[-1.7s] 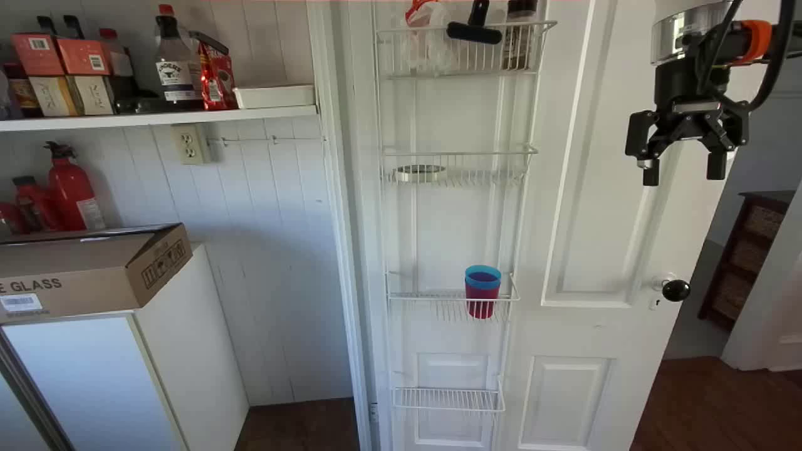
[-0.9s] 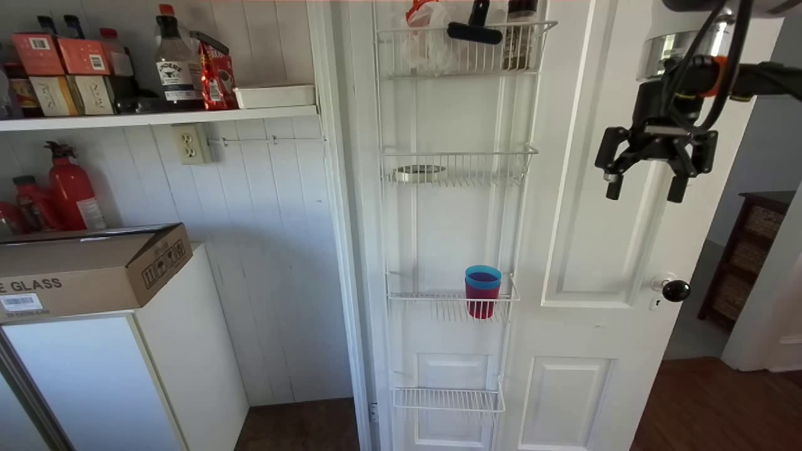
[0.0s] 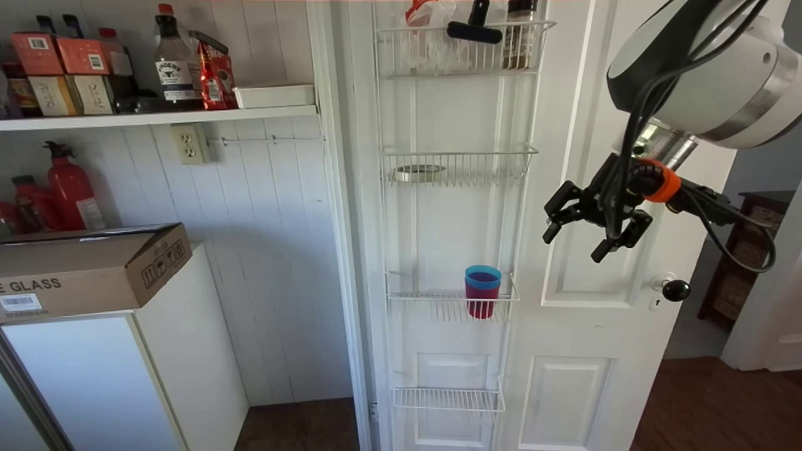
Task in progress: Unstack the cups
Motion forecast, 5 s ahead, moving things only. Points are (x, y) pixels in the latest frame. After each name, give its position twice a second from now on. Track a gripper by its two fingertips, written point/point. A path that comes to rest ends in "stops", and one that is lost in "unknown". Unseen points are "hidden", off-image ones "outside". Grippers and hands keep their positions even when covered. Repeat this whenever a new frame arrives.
gripper: (592, 258)/(547, 241) (586, 261)/(543, 243) (553, 272)/(515, 253) (527, 286)/(495, 270) (516, 286)/(494, 275) (528, 283)/(494, 267) (526, 281)/(500, 268) (520, 287)/(491, 268) (509, 288)/(496, 279) (504, 282)/(502, 281) (508, 282)/(507, 281)

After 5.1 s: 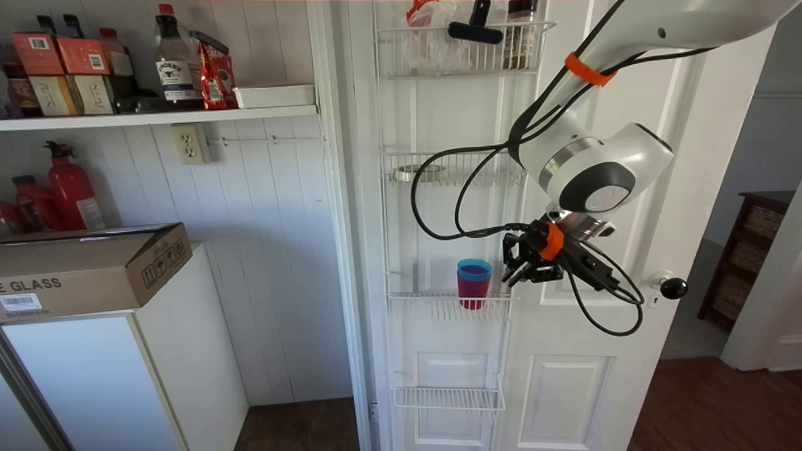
gripper: (509, 283)/(504, 280) (507, 287)/(485, 270) (513, 290)/(480, 262) (519, 287)/(485, 262) (521, 287)/(485, 265) (522, 291)/(485, 270) (537, 305)/(500, 281) (551, 294)/(523, 262) (547, 287)/(526, 251) (525, 281)/(511, 242) (505, 287)/(490, 250)

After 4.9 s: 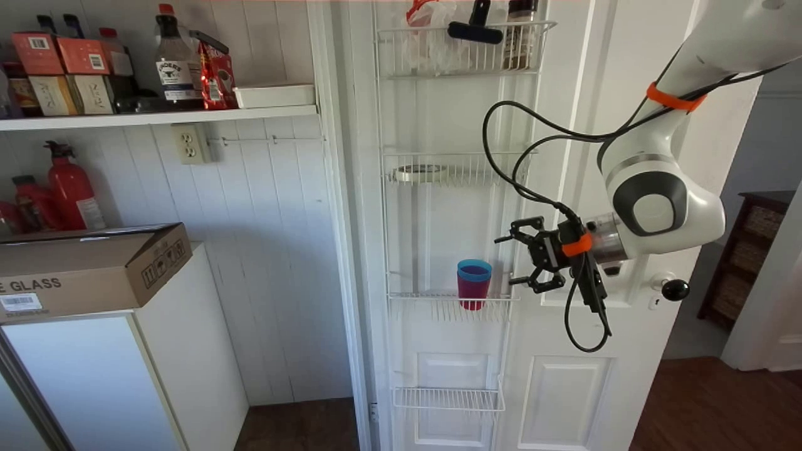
blue plastic cup: (474, 279) (474, 279) (474, 279) (478, 279) (482, 271) (482, 269) (487, 276) (487, 276) (486, 264) (479, 249) (487, 254)
pink plastic cup: (472, 288) (472, 288) (472, 288) (476, 287) (477, 278) (476, 276) (482, 282) (482, 282) (480, 271) (450, 278) (447, 283)
gripper: (509, 283)/(495, 245) (504, 297)/(486, 262) (504, 293)/(485, 260) (501, 290)/(488, 271) (497, 283)/(495, 281) (495, 278)/(494, 277) (508, 282)/(504, 279) (507, 281)/(505, 279) (506, 268)/(504, 267) (497, 247)/(495, 246) (515, 258)/(513, 257)

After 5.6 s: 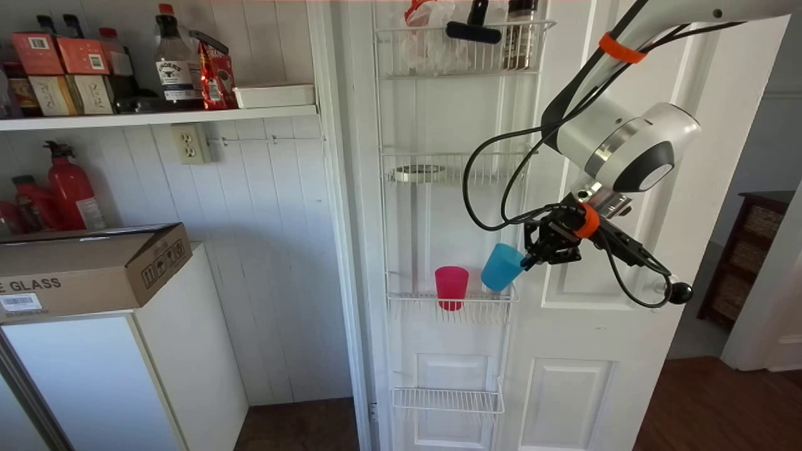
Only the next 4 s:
blue plastic cup: (503, 267) (505, 278) (501, 281) (490, 292) stops
gripper: (524, 267)/(523, 267) (526, 279)/(524, 279) (525, 280)/(523, 279) (531, 282)/(517, 274) (544, 284)/(511, 266) (554, 282)/(518, 260) (567, 271)/(536, 243) (592, 256)/(562, 223) unknown

